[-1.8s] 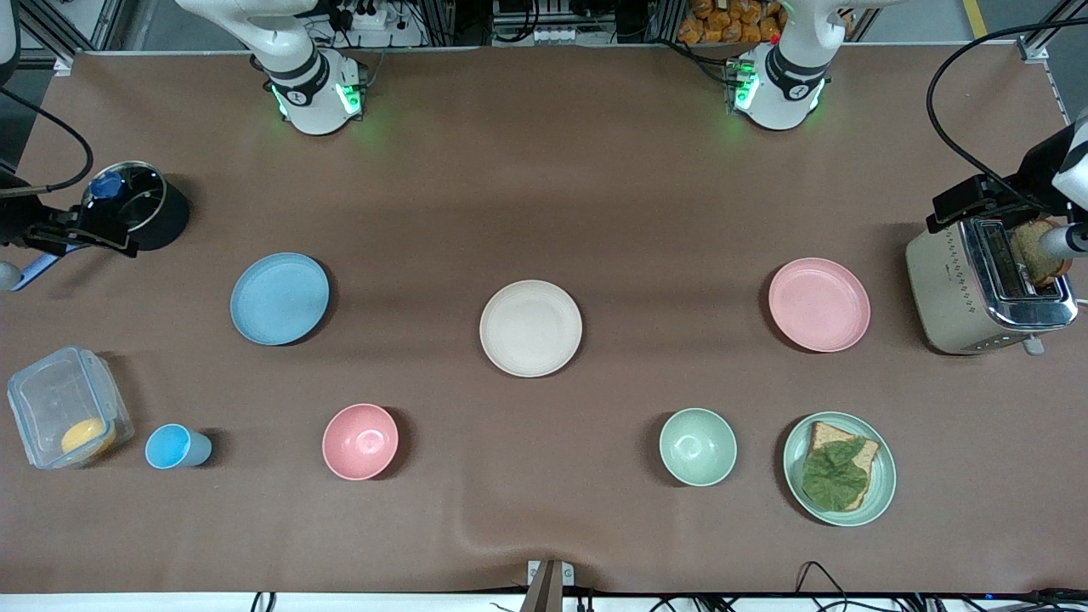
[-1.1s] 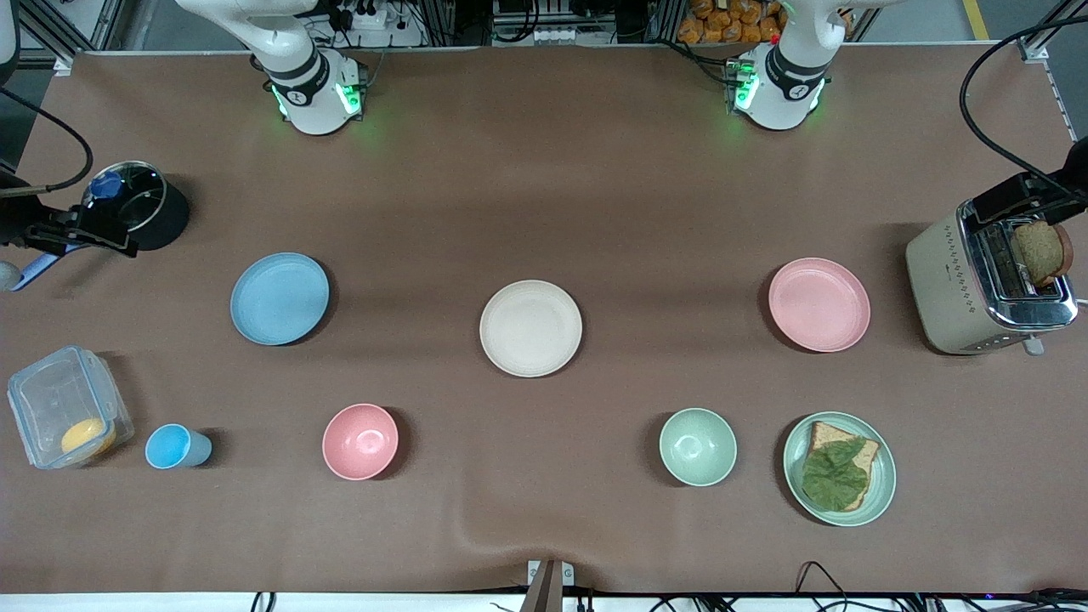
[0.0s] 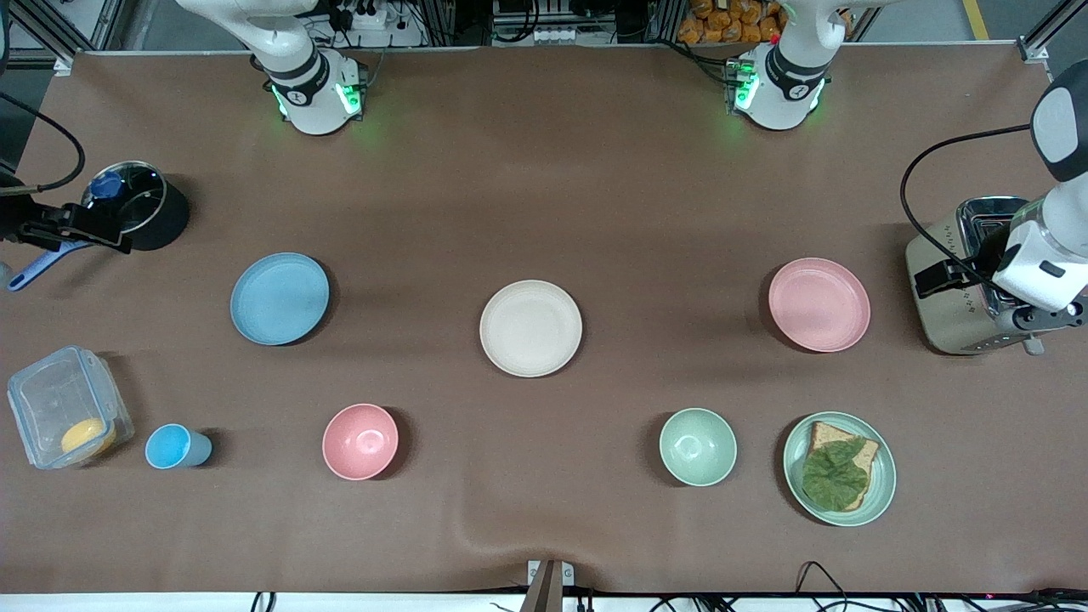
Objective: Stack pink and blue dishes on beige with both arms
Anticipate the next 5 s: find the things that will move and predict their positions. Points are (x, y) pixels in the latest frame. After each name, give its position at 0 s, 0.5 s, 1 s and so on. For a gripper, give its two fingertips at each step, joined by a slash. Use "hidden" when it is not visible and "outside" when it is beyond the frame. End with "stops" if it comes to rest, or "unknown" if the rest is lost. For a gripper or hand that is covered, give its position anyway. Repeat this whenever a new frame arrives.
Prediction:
blue plate: (279, 299) (279, 299) (279, 299) (279, 299) (279, 299) (279, 299) (286, 297) (300, 293) (296, 292) (291, 292) (286, 294)
robot's left gripper: (922, 293)/(984, 282) (918, 320)/(970, 308) (902, 333)/(949, 320) (881, 330)/(927, 319) (871, 321)/(916, 310) (852, 314)/(893, 305) (848, 309)/(888, 299) (855, 304)/(894, 295) (857, 303)/(881, 297) (866, 304)/(870, 302) (856, 317)/(858, 316)
robot's right gripper: (62, 245)/(127, 247) (61, 261)/(115, 267) (122, 289)/(165, 291) (170, 290)/(205, 289) (208, 291)/(242, 288) (236, 297)/(268, 292) (247, 296)/(264, 293) (257, 294)/(258, 294) (253, 295)/(254, 295) (248, 295)/(249, 295) (243, 297)/(244, 297)

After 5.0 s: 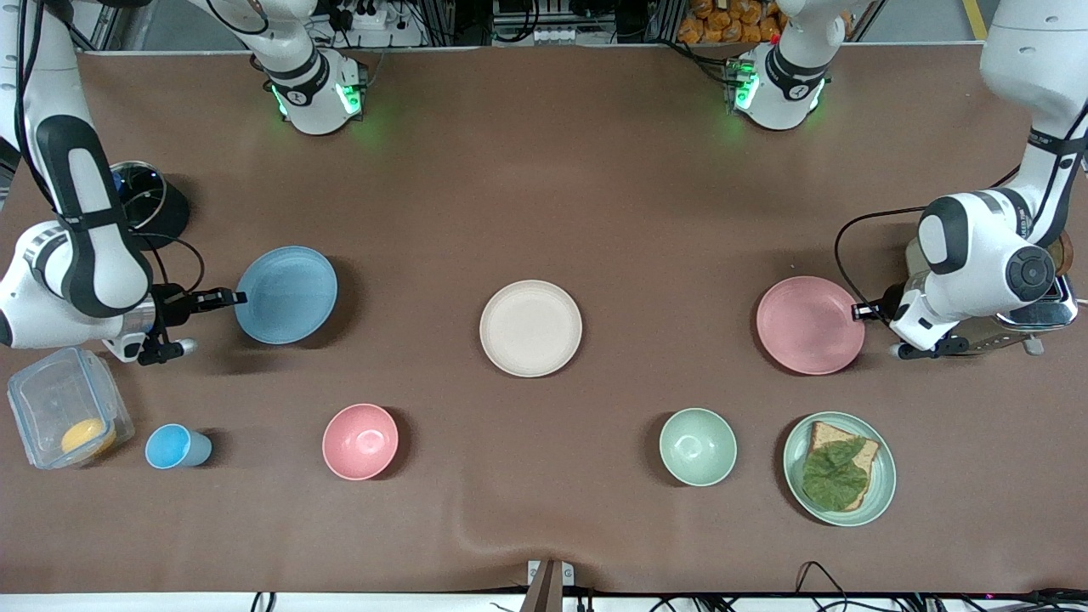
blue plate: (286, 294) (282, 297) (278, 300) (277, 302) (284, 303) (295, 300) (303, 299) (313, 299) (340, 300) (400, 305) (466, 313)
pink plate: (811, 325) (735, 335) (659, 342) (585, 337) (552, 332) (535, 325) stops
robot's left gripper: (855, 317)/(858, 317) (806, 337)/(808, 337) (703, 322)/(705, 322) (628, 314)/(631, 313) (594, 310)/(596, 310) (577, 305)/(579, 304) (573, 307)/(575, 306) (571, 305)/(573, 305) (566, 310)/(581, 304) (584, 336)/(625, 319) (747, 325)/(801, 307)
robot's right gripper: (242, 297)/(244, 297) (238, 300)/(239, 299) (235, 301)/(236, 301) (233, 303)/(234, 303) (239, 303)/(241, 303) (248, 298)/(249, 298) (258, 298)/(259, 298) (262, 296)/(263, 296) (285, 296)/(286, 296) (340, 300)/(342, 300) (423, 304)/(424, 305)

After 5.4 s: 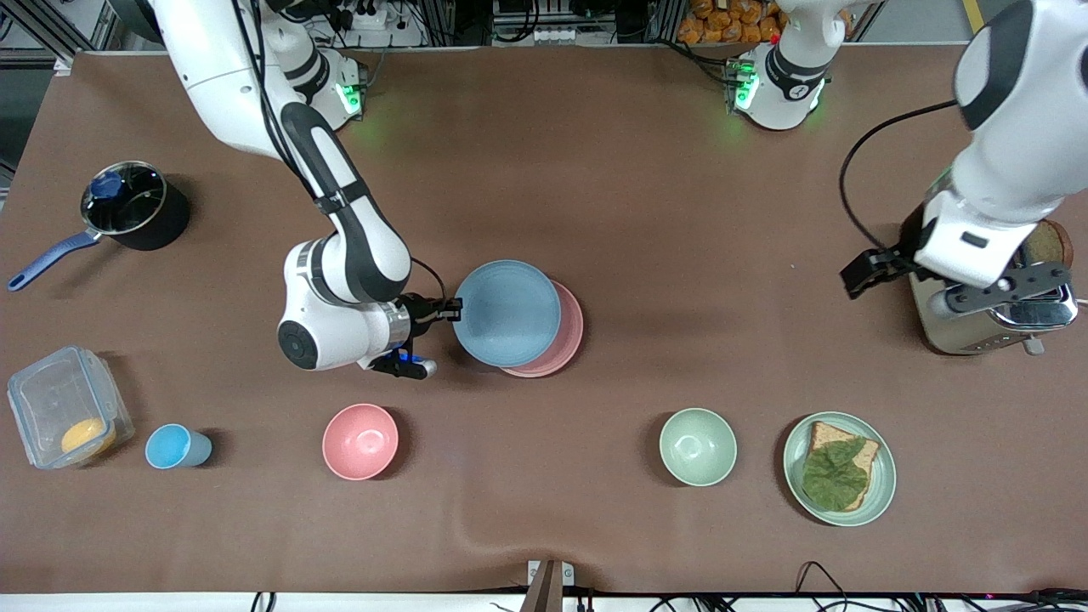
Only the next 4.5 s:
blue plate: (507, 313) (522, 320) (526, 323) stops
robot's left gripper: (854, 292)/(916, 275) (892, 275)/(958, 257) (920, 258)/(986, 239) (958, 247)/(1026, 236) (948, 242)/(1017, 232) (943, 232)/(1012, 222) (940, 224)/(1009, 215) (939, 216)/(1010, 207) stops
robot's right gripper: (459, 301)/(460, 302) (477, 307)/(478, 307) (480, 310)/(481, 310) (485, 308)/(492, 309) (466, 311)/(500, 316) (361, 327)/(400, 335) (216, 331)/(260, 338) (124, 292)/(180, 298) (74, 239)/(137, 244) (81, 242)/(146, 246)

